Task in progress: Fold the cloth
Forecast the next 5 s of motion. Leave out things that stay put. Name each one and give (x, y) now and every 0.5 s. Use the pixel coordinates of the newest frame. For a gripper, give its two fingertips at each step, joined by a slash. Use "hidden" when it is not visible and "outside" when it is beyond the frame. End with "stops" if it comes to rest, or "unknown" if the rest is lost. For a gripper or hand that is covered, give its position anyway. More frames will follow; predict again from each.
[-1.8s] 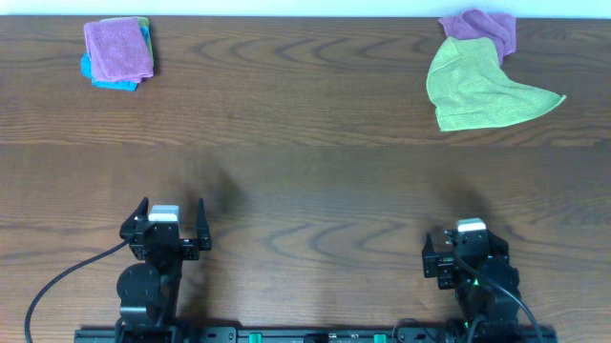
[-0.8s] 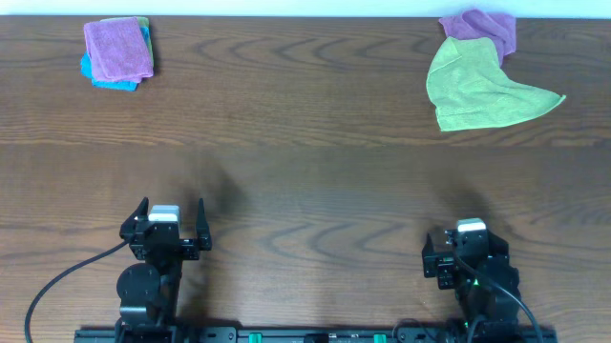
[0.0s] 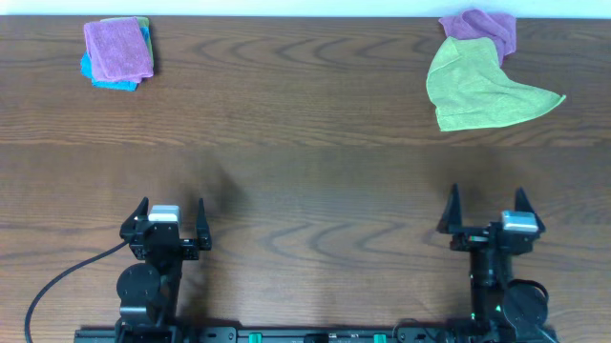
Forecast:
robot's right gripper: (453, 186)/(512, 189) (480, 151)/(530, 168) (485, 66)/(529, 82) (466, 76)/(502, 90) (519, 84)/(547, 109) (555, 84)/(577, 110) (554, 85)/(573, 107) (553, 95)/(565, 110) (557, 105)/(563, 112) (557, 111)/(557, 111) (549, 72)/(549, 72)

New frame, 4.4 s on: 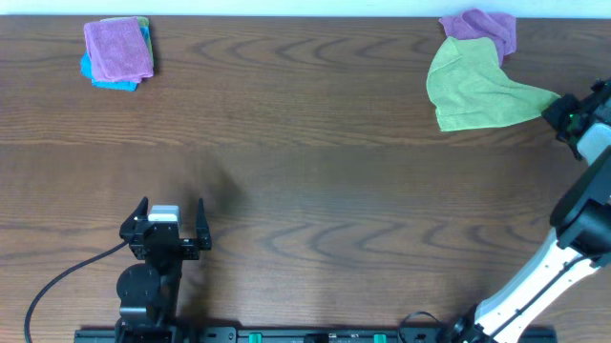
green cloth: (480, 91) (480, 91) (480, 91) (480, 91) (479, 89) (474, 80) (381, 63) (308, 80) (314, 139) (216, 165) (343, 172)
robot's right gripper: (558, 111)/(558, 111) (557, 80)/(557, 80) (542, 79)/(558, 95) (555, 95)/(573, 111) (554, 108)/(554, 108) (538, 43)/(538, 43) outside (330, 14)/(330, 14) (280, 75)/(280, 75) (258, 99)/(258, 99) (342, 86)/(390, 81)

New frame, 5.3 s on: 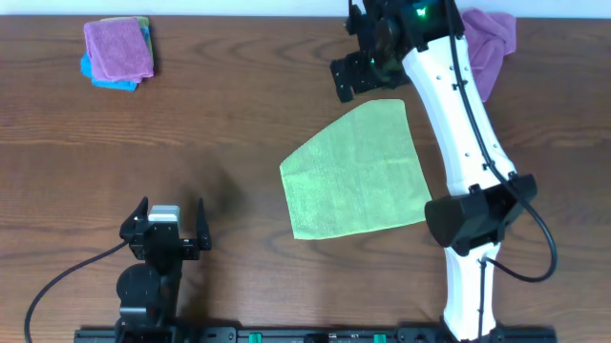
robot's left gripper: (149, 199)/(200, 201) (149, 199)/(200, 201) (151, 199)/(201, 201) (167, 205)/(200, 193) (205, 204)/(236, 206) (243, 190)/(274, 199) (292, 148)/(321, 158) (300, 163)/(326, 171) (276, 169)/(309, 172) (273, 176)/(306, 171) (283, 174)/(313, 166)
robot's right gripper: (340, 93)/(387, 81) (344, 107)/(390, 92) (355, 103)/(406, 85) (371, 131)/(430, 105) (371, 200)/(419, 179) (412, 173)/(466, 163) (427, 180)/(477, 181) (419, 175)/(467, 175) (430, 170)/(430, 170) (416, 190)/(416, 190) (413, 203)/(413, 203)

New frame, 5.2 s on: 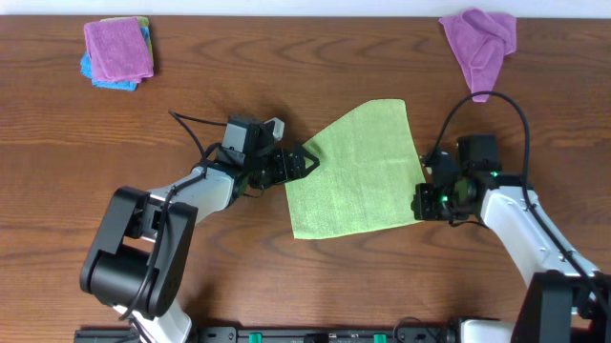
green cloth: (356, 176) (357, 175) (358, 174) (362, 167) (365, 159) stops
robot's left gripper: (289, 172)/(317, 164) (292, 171)/(319, 161) (292, 170)/(319, 160) (298, 155)/(322, 144) (303, 133)/(322, 122) (307, 92)/(323, 84) (307, 125)/(322, 118) (280, 142)/(309, 140) (290, 167)/(327, 179) (304, 177)/(305, 177) (307, 186)/(308, 186)
robot's right gripper: (413, 206)/(413, 206) (413, 208)/(413, 208) (418, 205)/(418, 205) (412, 203)/(412, 203) (412, 203)/(412, 203) (412, 203)/(412, 203) (412, 204)/(412, 204) (413, 186)/(413, 186) (419, 150)/(419, 150) (429, 125)/(429, 125) (440, 119)/(440, 119)

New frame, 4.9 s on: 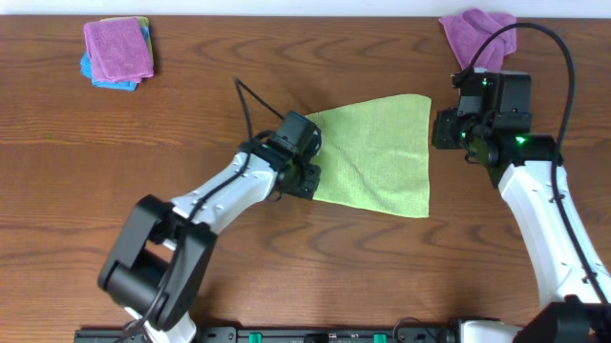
green cloth: (368, 157) (368, 157) (366, 159) (339, 186) stops
robot's left gripper: (307, 184)/(308, 184) (302, 179)/(303, 179) (298, 188)/(298, 188) (272, 233)/(272, 233) (284, 208)/(285, 208) (249, 159)/(254, 159) (261, 150)/(293, 144) (257, 153)/(290, 148) (253, 164)/(283, 158) (260, 169)/(288, 159) (272, 159)/(295, 146)
robot's right gripper: (440, 119)/(440, 119) (440, 121)/(440, 121) (440, 121)/(440, 121) (435, 124)/(435, 124) (432, 123)/(432, 123) (417, 140)/(417, 140) (395, 150)/(415, 147) (383, 174)/(404, 170) (381, 183)/(401, 176) (375, 187)/(393, 178) (361, 189)/(375, 181)

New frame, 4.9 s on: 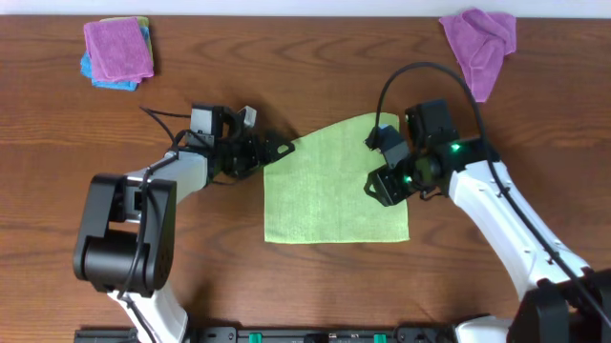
green cloth: (339, 185) (340, 184) (340, 184) (340, 184) (341, 185) (341, 186) (352, 199) (359, 205) stops
robot's left gripper: (269, 161)/(293, 149) (276, 157)/(296, 142) (276, 157)/(296, 141) (278, 156)/(297, 136) (286, 141)/(302, 121) (290, 130)/(304, 111) (281, 144)/(297, 126) (281, 157)/(299, 140) (282, 184)/(300, 165) (283, 190)/(302, 171) (298, 183)/(319, 162)
robot's right gripper: (366, 190)/(382, 181) (331, 176)/(331, 176) (318, 173)/(318, 173) (318, 170)/(318, 170) (320, 177)/(320, 177) (321, 178)/(321, 178) (333, 193)/(333, 193) (340, 201)/(340, 201) stops

